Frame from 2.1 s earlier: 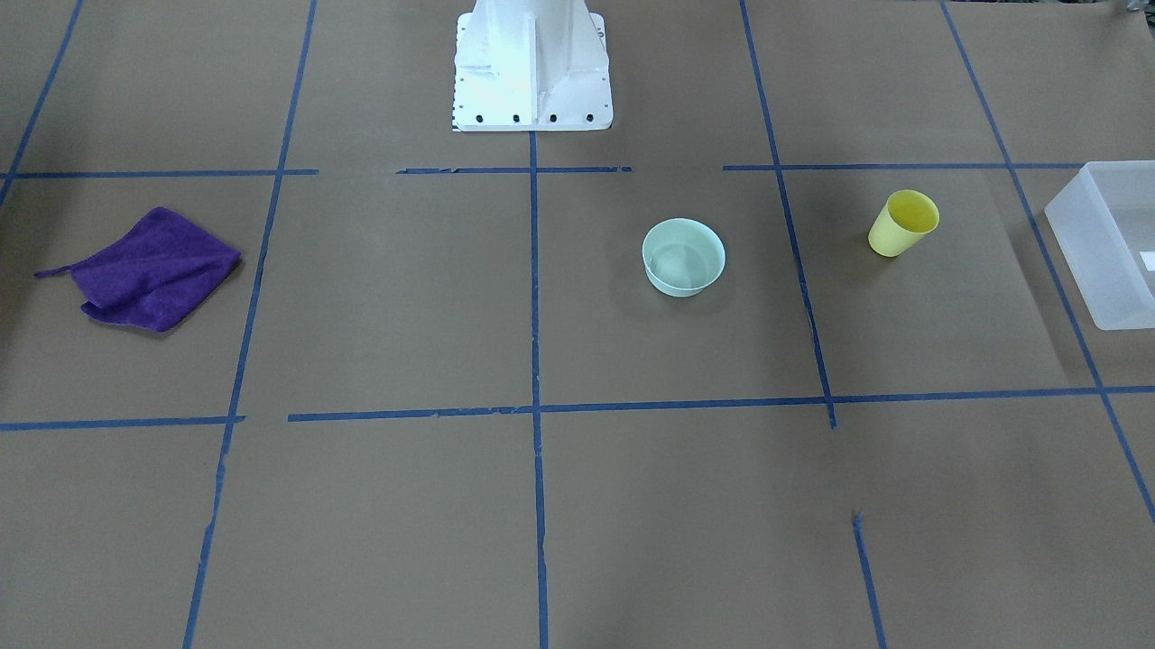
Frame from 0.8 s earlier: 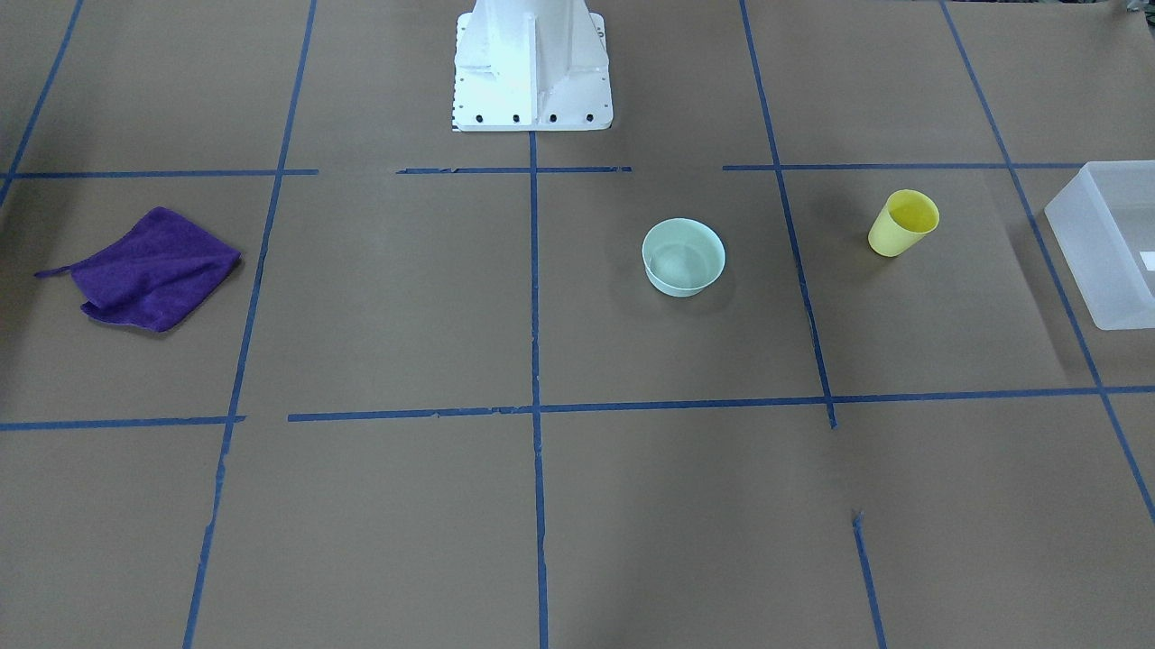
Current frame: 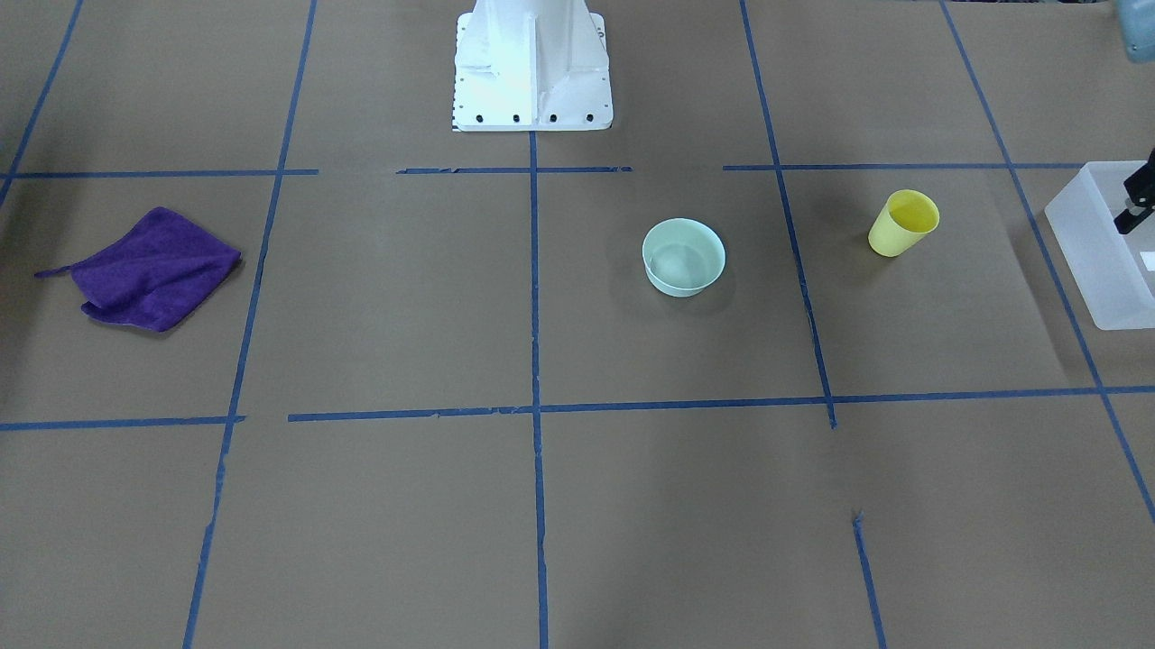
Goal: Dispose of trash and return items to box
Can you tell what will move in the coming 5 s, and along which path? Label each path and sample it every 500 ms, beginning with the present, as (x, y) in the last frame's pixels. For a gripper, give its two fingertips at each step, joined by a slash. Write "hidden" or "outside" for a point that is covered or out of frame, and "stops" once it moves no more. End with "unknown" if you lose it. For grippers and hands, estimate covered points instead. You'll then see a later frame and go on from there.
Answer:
yellow cup: (904, 224) (904, 224) (904, 224) (904, 224) (904, 224) (906, 217) (909, 207) (912, 196) (938, 183) (976, 169) hidden
robot's left gripper: outside/(1135, 229) (1106, 209)/(1041, 205) (1032, 207)/(977, 205) (984, 216)/(931, 216) (960, 219)/(908, 219) (947, 224)/(902, 224) (922, 228)/(918, 227) (930, 213)/(928, 213) (947, 179)/(945, 179) (1015, 175)/(1013, 174) (1144, 181)/(1140, 181)
robot's right gripper: outside outside outside outside outside outside outside outside outside outside (98, 294)/(30, 291)

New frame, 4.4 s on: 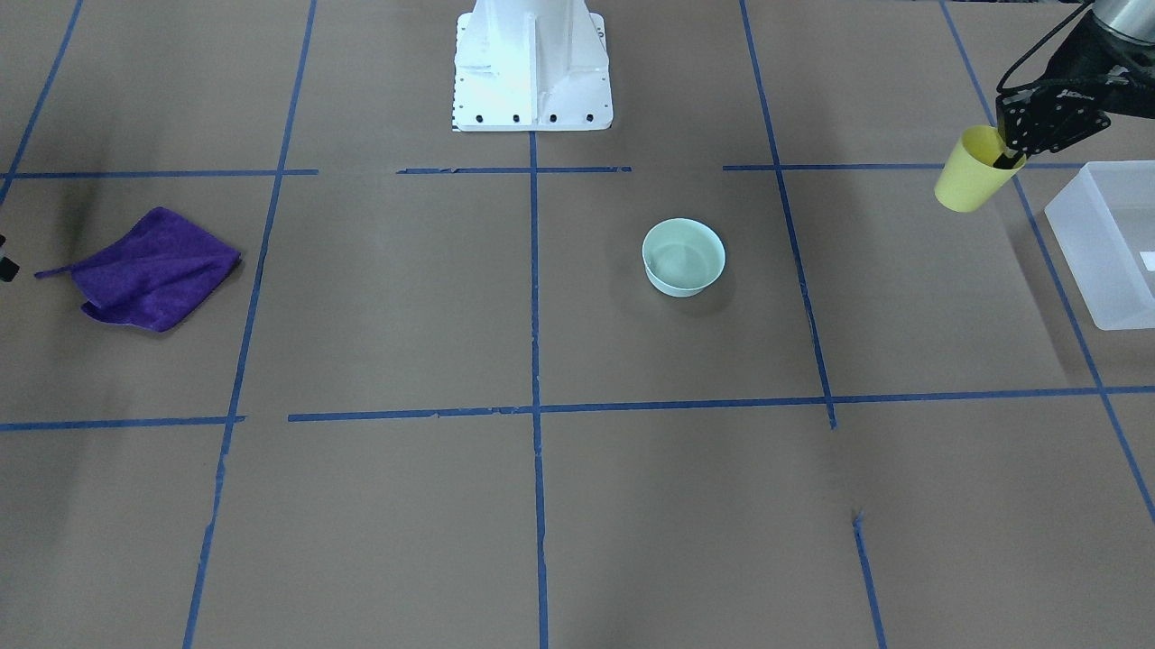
robot's left gripper: (1004, 173)/(1002, 173) (1118, 183)/(1115, 183) outside outside outside outside outside outside outside stops
robot's right gripper: outside (86, 295)/(18, 292) (139, 292)/(72, 289) (147, 291)/(83, 289) (126, 292)/(101, 291) (105, 290)/(105, 290) (85, 284)/(84, 284) (124, 286)/(83, 283) (217, 274)/(150, 275) (248, 259)/(180, 259) (239, 262)/(169, 263)

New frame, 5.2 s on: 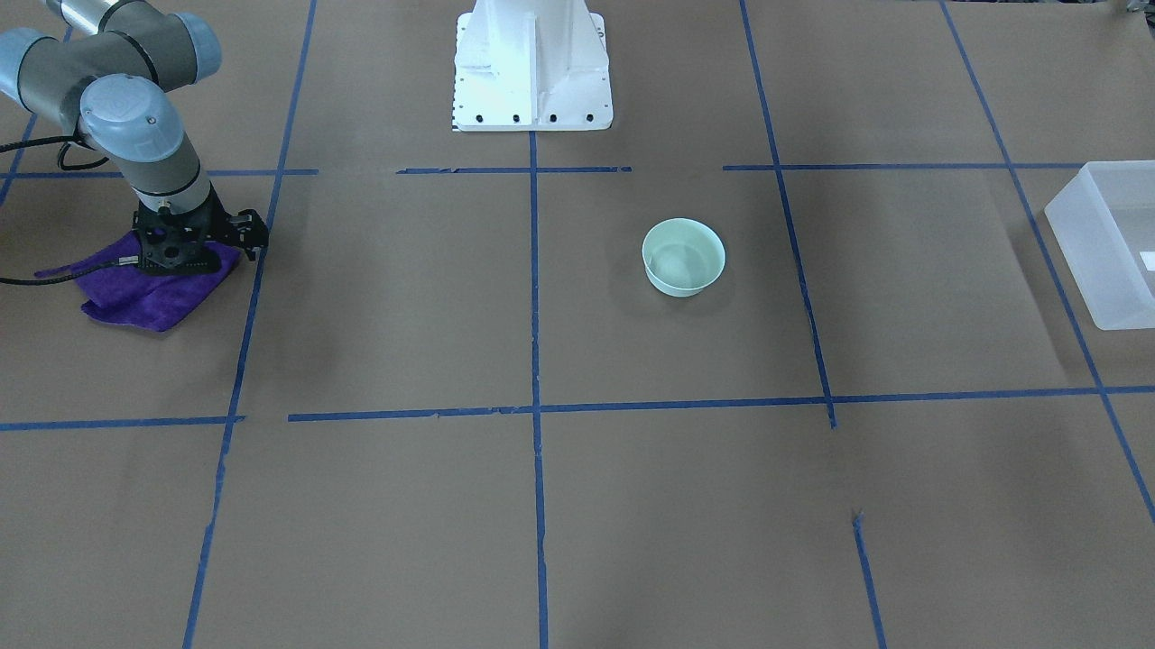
yellow cup: hidden hidden hidden hidden hidden hidden hidden (1142, 226) (1127, 232) stops
purple cloth: (152, 270) (152, 270) (148, 272) (136, 275) (124, 279) hidden hidden hidden hidden hidden hidden
robot's left gripper: outside outside outside outside outside outside outside outside (1150, 233)/(1146, 233) outside/(1134, 236) outside
robot's right gripper: (234, 264)/(165, 267) (227, 266)/(160, 269) (203, 270)/(178, 272) (172, 276)/(164, 277) (97, 260)/(89, 260) outside outside outside outside outside outside

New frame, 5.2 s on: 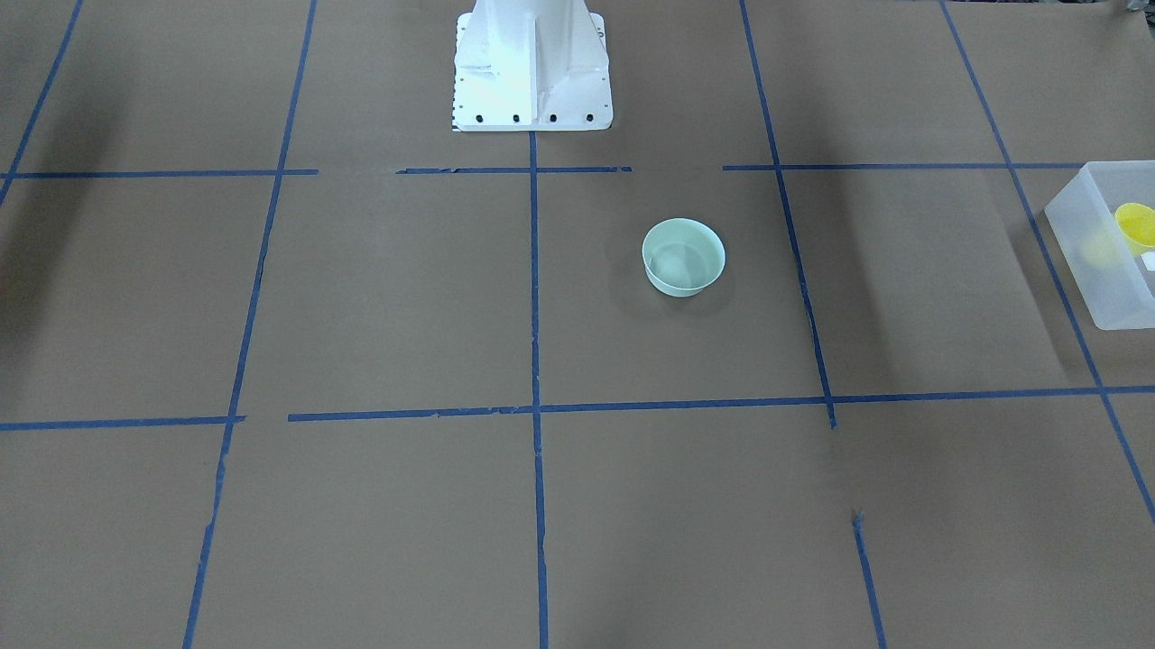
pale green bowl: (684, 256) (684, 256) (684, 256) (684, 256) (684, 256) (684, 256) (684, 256) (684, 256) (676, 249) (723, 243) (850, 247)
robot's left gripper: outside outside outside (1045, 241)/(984, 236) (885, 245)/(832, 249) (754, 252)/(701, 265) (724, 243)/(673, 257) (724, 241)/(681, 255) (704, 247)/(693, 250) (714, 240)/(712, 240) (830, 242)/(828, 242)

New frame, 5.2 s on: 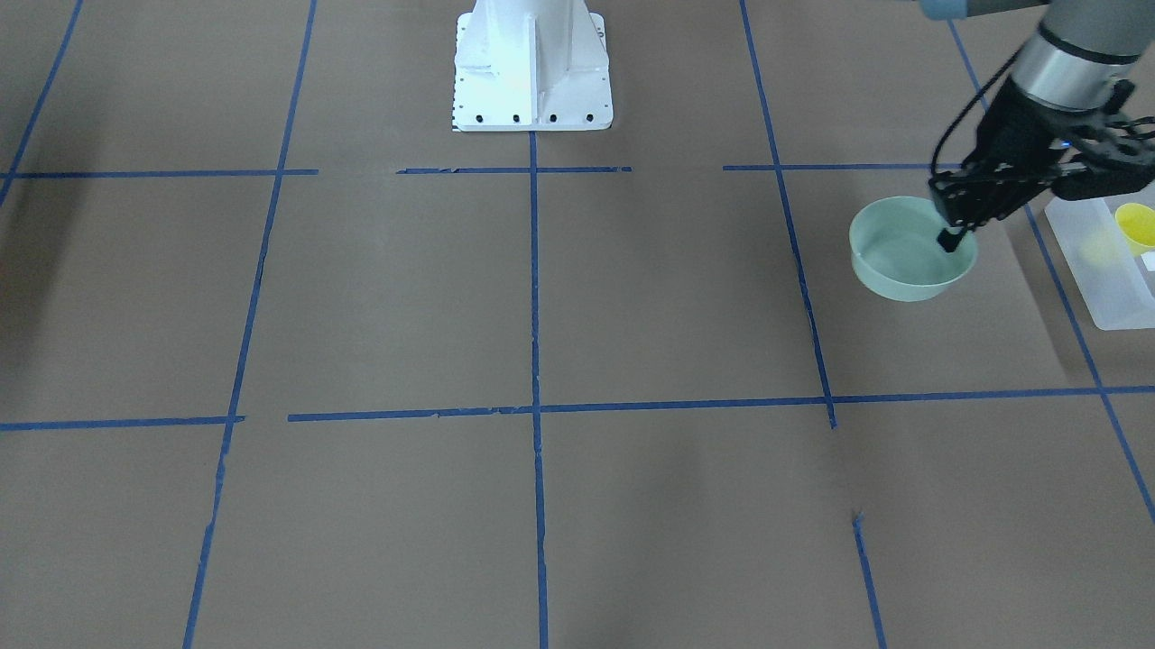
robot's left gripper: (937, 248)/(934, 248) outside outside outside outside outside outside outside outside outside outside

